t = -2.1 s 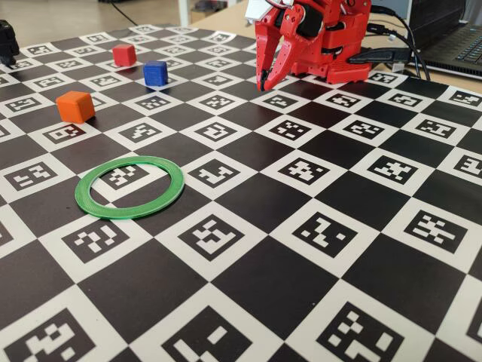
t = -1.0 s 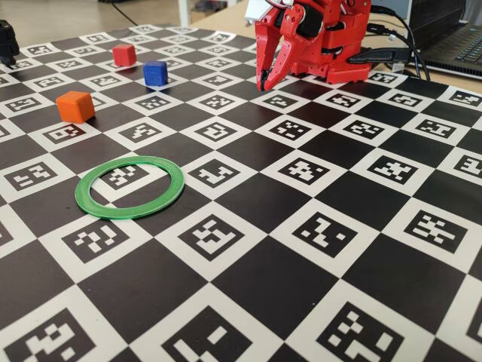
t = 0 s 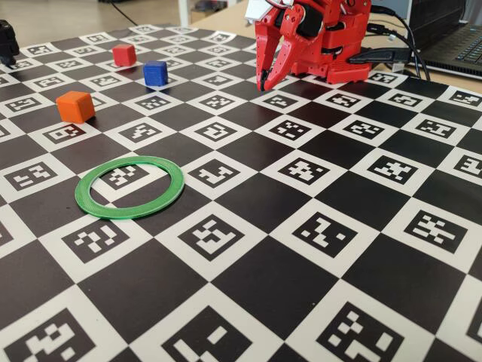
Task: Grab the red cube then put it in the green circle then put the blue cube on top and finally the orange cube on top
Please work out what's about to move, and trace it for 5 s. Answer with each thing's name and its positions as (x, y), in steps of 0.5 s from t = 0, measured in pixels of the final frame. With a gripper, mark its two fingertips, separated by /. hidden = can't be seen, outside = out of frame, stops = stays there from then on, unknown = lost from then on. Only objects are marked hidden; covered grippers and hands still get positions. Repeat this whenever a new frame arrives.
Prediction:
red robot gripper: (266, 90)/(260, 90) (266, 90)/(260, 90) (266, 90)/(260, 90) (262, 86)/(258, 85) outside outside outside outside (99, 16)/(142, 23) (103, 31)/(146, 37) (106, 49)/(148, 55)

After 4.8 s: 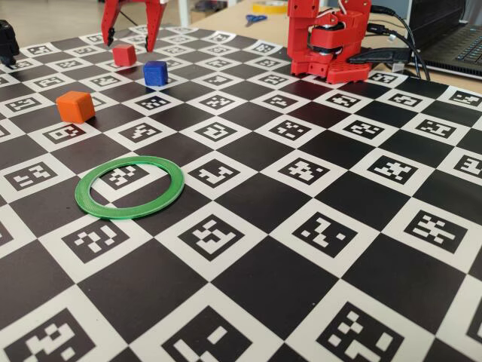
red cube: (124, 55) (125, 55) (125, 55) (122, 55) (124, 55) (128, 42) (130, 14) (146, 10) (172, 25) (188, 47) (164, 99)
red robot gripper: (108, 45)/(149, 51) (105, 54)/(145, 60) (101, 54)/(142, 60) (106, 55)/(135, 60) (112, 56)/(136, 60) (116, 43)/(141, 47) outside outside outside (170, 57)/(207, 47) (144, 111)/(182, 99)

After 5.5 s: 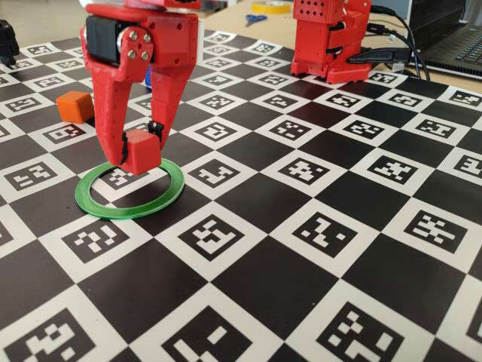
red cube: (139, 152) (132, 161) (135, 167) (130, 171) stops
red robot gripper: (117, 164)/(157, 152) (109, 173)/(151, 159) (112, 180)/(154, 165) (84, 176)/(151, 161) (84, 149)/(163, 137) (83, 69)/(161, 73) (78, 3)/(152, 14) outside (106, 12)/(161, 26) (118, 36)/(169, 48) (124, 58)/(174, 67)

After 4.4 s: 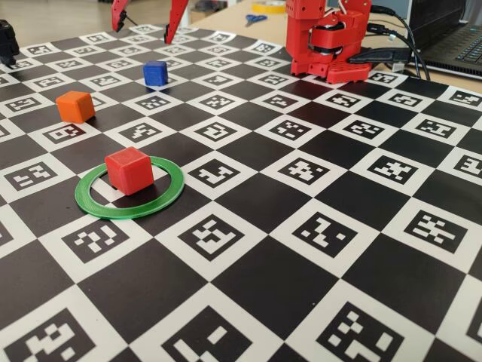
blue cube: (155, 73) (155, 73) (155, 73) (155, 73) (156, 74) (159, 74) (163, 74) (174, 60) (186, 44) (185, 48) (176, 66)
red robot gripper: (117, 31)/(167, 44) (123, 54)/(174, 64) (126, 72)/(176, 79) (132, 75)/(174, 80) (139, 77)/(171, 80) (144, 79)/(173, 80) (148, 81)/(178, 79) (157, 70)/(189, 65) (166, 55)/(202, 49) (162, 61)/(202, 53) (150, 80)/(194, 70)

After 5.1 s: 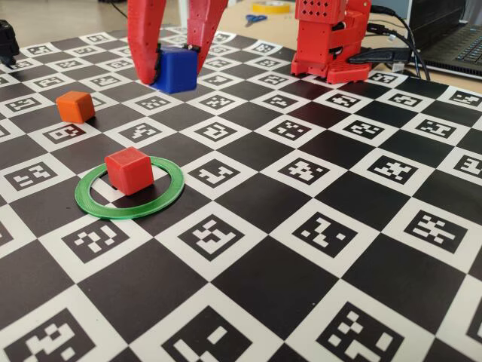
blue cube: (174, 70) (160, 90) (145, 111) (133, 127) (128, 128) (130, 138) (126, 141) stops
red robot gripper: (148, 84)/(193, 74) (133, 104)/(179, 94) (119, 125)/(165, 114) (107, 142)/(153, 131) (101, 143)/(148, 134) (103, 152)/(150, 143) (90, 153)/(149, 143) (64, 149)/(154, 143) (62, 96)/(156, 104) (60, 44)/(157, 66) (50, 15)/(143, 41)

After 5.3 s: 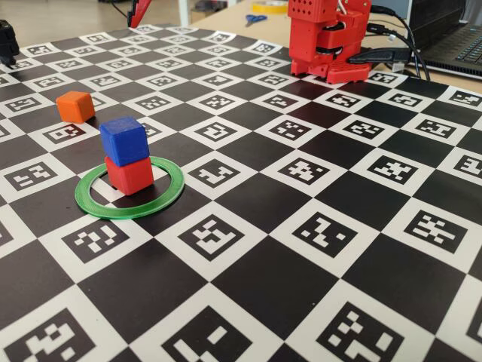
orange cube: (75, 107) (75, 107) (75, 107) (75, 107) (75, 107) (74, 107) (73, 107) (77, 102) (84, 92) (84, 27) (108, 13)
red robot gripper: (44, 0)/(133, 28) (36, 6)/(119, 34) (23, 44)/(100, 68) (25, 77)/(94, 98) (33, 96)/(96, 116) (35, 101)/(93, 119) (47, 106)/(92, 119) (60, 107)/(94, 114) (64, 98)/(102, 103) (59, 32)/(107, 41) (78, 17)/(130, 28)

